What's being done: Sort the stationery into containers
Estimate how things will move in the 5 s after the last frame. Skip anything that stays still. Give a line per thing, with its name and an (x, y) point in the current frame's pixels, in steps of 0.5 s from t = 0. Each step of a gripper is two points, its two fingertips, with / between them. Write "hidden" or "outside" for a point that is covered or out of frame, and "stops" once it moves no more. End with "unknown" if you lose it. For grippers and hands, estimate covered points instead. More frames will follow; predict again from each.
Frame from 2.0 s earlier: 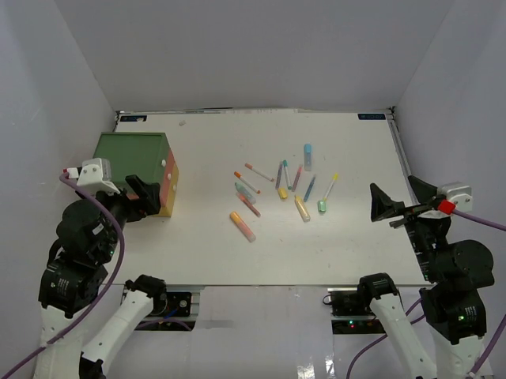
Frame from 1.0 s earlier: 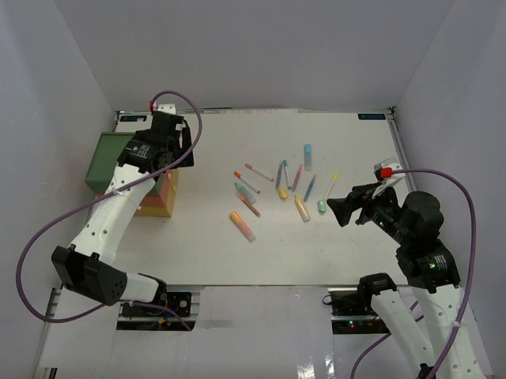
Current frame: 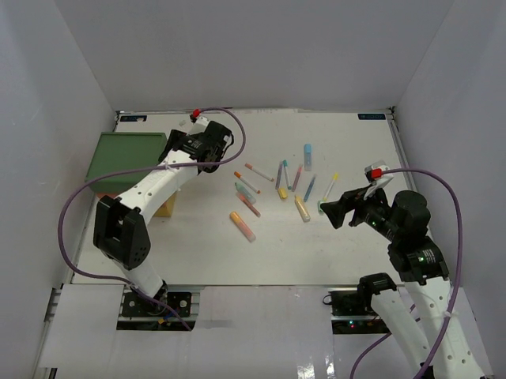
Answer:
robot's left gripper: (160, 158)/(178, 163) (167, 161)/(176, 165) (163, 161)/(170, 165) (160, 161)/(168, 165) (163, 162)/(170, 166) (160, 162)/(167, 165) (161, 161)/(165, 163) (163, 161)/(163, 161) (179, 147)/(181, 147) (138, 125)/(159, 120) (144, 144)/(163, 139)
robot's right gripper: (321, 203)/(342, 193) (321, 206)/(342, 195) (321, 207)/(343, 196) (321, 208)/(343, 197) (321, 209)/(342, 197) (320, 210)/(342, 198) (321, 211)/(342, 198) (321, 211)/(343, 198) (321, 211)/(342, 198) (309, 203)/(328, 190) (254, 191)/(267, 174)

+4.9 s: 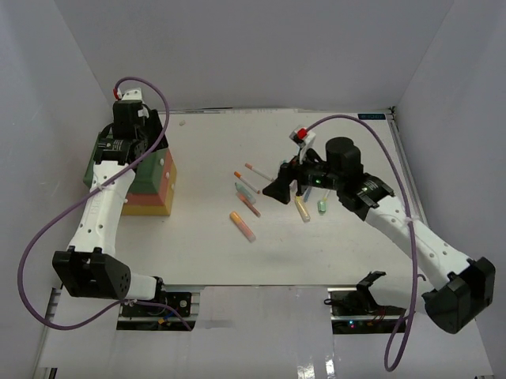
green, coral and yellow drawer chest: (131, 173) (131, 173) (138, 174) stops
green drawer: (127, 163) (127, 163) (135, 163) (138, 164) (138, 164) (138, 164) (138, 163) (140, 164) (153, 165) (161, 165) (162, 165)
robot's left gripper: (142, 143)/(162, 138) (154, 152)/(172, 148) (166, 152)/(183, 147) (166, 150)/(184, 143) (150, 143)/(168, 136) (140, 146)/(157, 139) stops
robot's right gripper: (263, 190)/(277, 175) (213, 179)/(217, 156) (198, 172)/(199, 150) (187, 173)/(188, 158) (177, 170)/(179, 156) (171, 168)/(173, 155) (172, 168)/(173, 160) (174, 167)/(174, 163) (190, 168)/(190, 164) (202, 173)/(204, 163) (229, 166)/(237, 156)

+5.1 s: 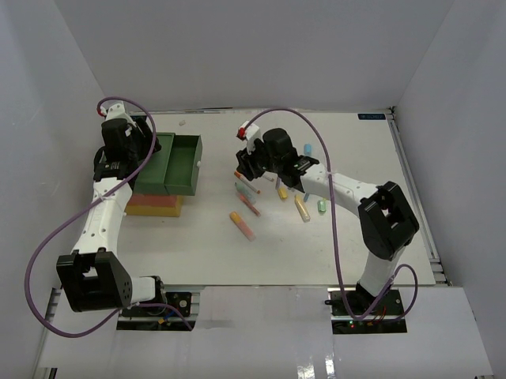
white marker with orange cap: (247, 182) (247, 182) (247, 182) (248, 182) (251, 182) (236, 158) (197, 152) (180, 148) (174, 167) stops
robot's right gripper: (237, 169)/(244, 161) (246, 177)/(249, 174) (246, 179)/(249, 176) (245, 180)/(249, 177) (248, 181)/(249, 179) (245, 158)/(247, 157) (194, 150)/(197, 150) (177, 145)/(181, 146) (186, 152)/(201, 150) (247, 142)/(260, 134) (257, 176)/(266, 167)

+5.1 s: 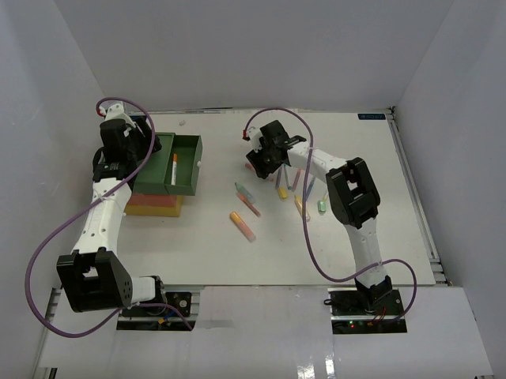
white marker with salmon cap: (259, 172) (260, 172) (257, 165) (229, 153) (189, 155) (179, 160) hidden hidden hidden hidden hidden
white marker with yellow cap: (330, 187) (330, 187) (330, 187) (330, 187) hidden (330, 187) (330, 187) (330, 187) (330, 187) (332, 187) (339, 177)
robot's right gripper: (258, 176)/(267, 168) (262, 173)/(264, 171) (262, 175)/(263, 173) (230, 150)/(232, 149) (185, 156)/(187, 156) (176, 151)/(190, 152) (243, 145)/(269, 143) (313, 170)/(335, 174) (326, 184)/(340, 188) (331, 186)/(337, 188) (339, 179)/(340, 179)

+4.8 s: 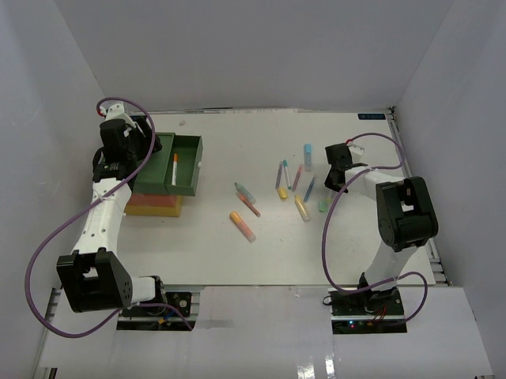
white marker with yellow cap: (334, 187) (315, 169) (234, 154) (181, 150) (188, 167) stops
white marker with teal cap: (287, 174) (287, 174) hidden hidden (287, 174) (287, 174) (287, 174) (287, 174) (280, 154) (217, 147) (185, 156)
robot's right gripper: (335, 186)/(336, 187) (329, 163)/(330, 163) (223, 136)/(224, 136) (175, 145)/(178, 145) (189, 150)/(200, 150) (282, 150)/(293, 150) (287, 170)/(296, 168) (286, 173)/(290, 172) (288, 162)/(290, 162) (211, 136)/(212, 136) (177, 148)/(183, 149)

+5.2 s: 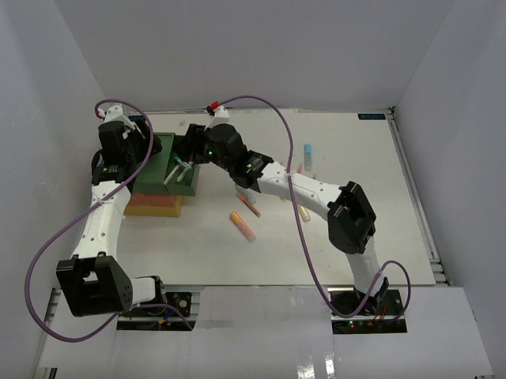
green drawer: (162, 165) (162, 165) (162, 165) (162, 165) (157, 165) (146, 164) (138, 164) stops
white marker with yellow cap: (187, 167) (187, 167) (187, 167) (187, 167) (183, 166) (174, 164) hidden hidden hidden hidden hidden
white marker with teal cap: (182, 161) (182, 160) (182, 159) (182, 159) (178, 159) (170, 159) hidden hidden hidden hidden hidden
robot's left gripper: (141, 146)/(159, 139) (141, 146)/(159, 139) (132, 140)/(152, 133) (98, 131)/(125, 121) (108, 138)/(133, 129) (113, 137)/(137, 127) (108, 139)/(132, 127) (107, 141)/(131, 129) (115, 133)/(139, 121) (141, 148)/(164, 141) (142, 147)/(165, 141)
robot's right gripper: (175, 147)/(190, 147) (220, 147)/(237, 137) (212, 181)/(222, 159) (200, 176)/(204, 153) (196, 178)/(197, 154) (179, 182)/(179, 158) (170, 181)/(172, 159) (186, 180)/(190, 157) (187, 182)/(191, 164) (182, 187)/(187, 171) (180, 188)/(184, 174)

